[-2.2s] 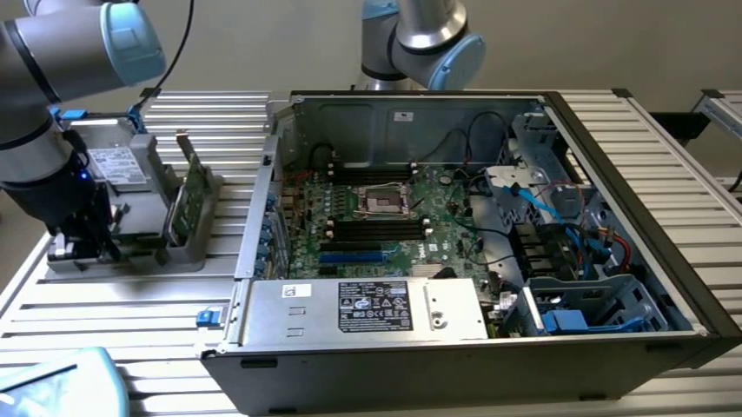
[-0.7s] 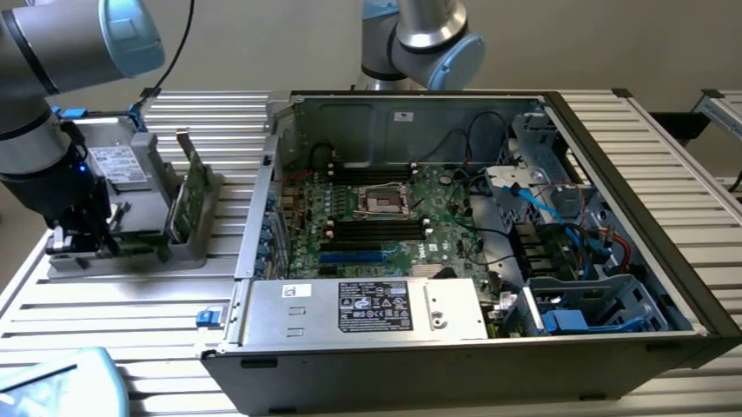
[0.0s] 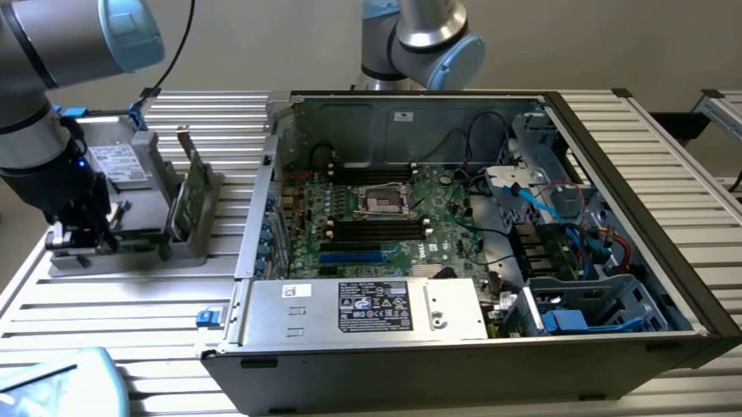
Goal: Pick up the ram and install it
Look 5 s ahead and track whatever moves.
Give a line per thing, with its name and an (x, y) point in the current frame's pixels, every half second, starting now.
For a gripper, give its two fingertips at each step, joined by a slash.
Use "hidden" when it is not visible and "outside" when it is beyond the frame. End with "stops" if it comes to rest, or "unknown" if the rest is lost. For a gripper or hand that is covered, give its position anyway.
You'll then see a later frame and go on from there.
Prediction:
green RAM stick: (102, 250) (102, 247) (101, 244) (100, 241) (98, 236) (95, 230) (93, 223) (91, 216) (90, 210) (94, 203) (97, 197)
gripper: (107, 247)/(106, 249) (107, 243)/(106, 246) (106, 240)/(106, 242) (106, 237)/(105, 239) (104, 233)/(103, 236) (100, 227)/(99, 230) (95, 220)/(94, 223) (94, 213)/(93, 216) (98, 207)/(97, 210) (102, 201)/(101, 203) (107, 195)/(106, 197)

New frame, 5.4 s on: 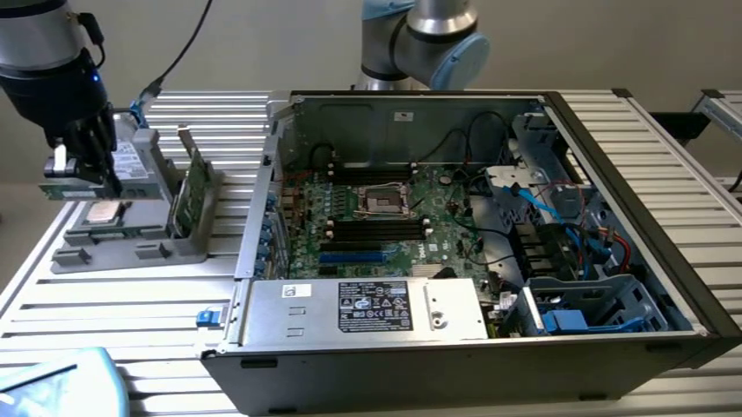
green RAM stick: (101, 191) (107, 184) (113, 177) (119, 170) (131, 165) (143, 161) (154, 158) (169, 149) (182, 143) (200, 139) (218, 135)
gripper: (111, 189)/(110, 192) (116, 182)/(115, 185) (122, 176)/(121, 178) (130, 169)/(129, 171) (141, 164)/(140, 166) (154, 160)/(153, 162) (168, 155)/(168, 157) (183, 150)/(182, 153) (192, 140)/(191, 142) (208, 135)/(208, 138) (228, 134)/(228, 136)

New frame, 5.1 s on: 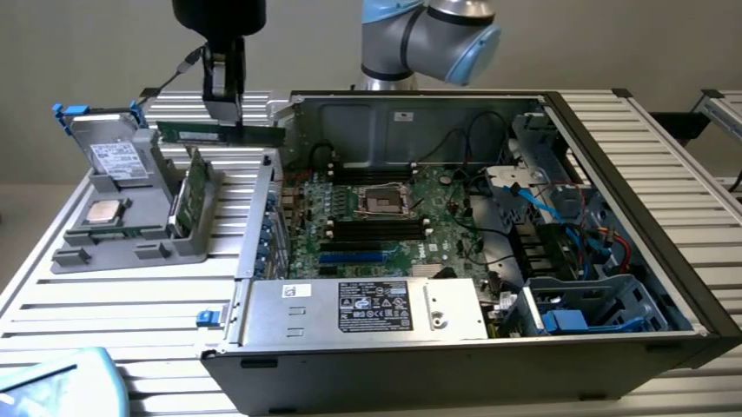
green RAM stick: (221, 134) (242, 134) (262, 133) (280, 133) (296, 135) (312, 137) (327, 138) (341, 140) (356, 142) (363, 145) (368, 149)
gripper: (232, 133)/(232, 136) (253, 133)/(253, 135) (273, 132)/(273, 135) (290, 132)/(291, 135) (305, 134)/(305, 136) (321, 135)/(321, 137) (338, 137)/(338, 139) (356, 138)/(356, 140) (366, 141)/(367, 143) (370, 144)/(371, 147) (375, 148)/(375, 150)

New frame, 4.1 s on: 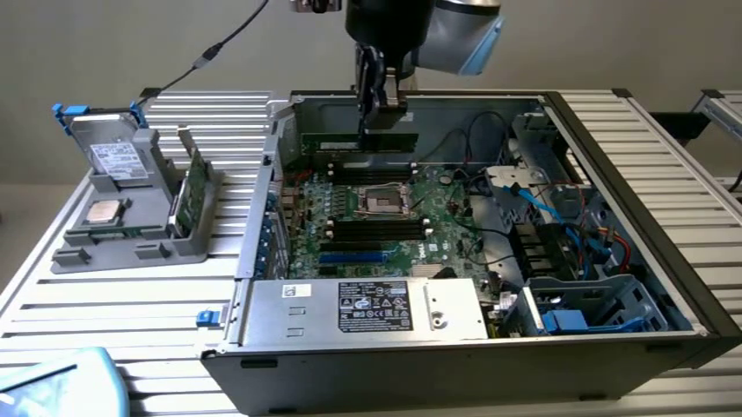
green RAM stick: (359, 142) (364, 146) (369, 150) (374, 153) (378, 157) (380, 163) (382, 168) (383, 172) (384, 175) stops
gripper: (367, 141)/(368, 144) (371, 145)/(372, 147) (376, 148)/(376, 151) (382, 152)/(382, 154) (385, 156)/(386, 159) (387, 162)/(388, 164) (389, 167)/(389, 169) (390, 171)/(390, 173) (391, 175)/(391, 177) stops

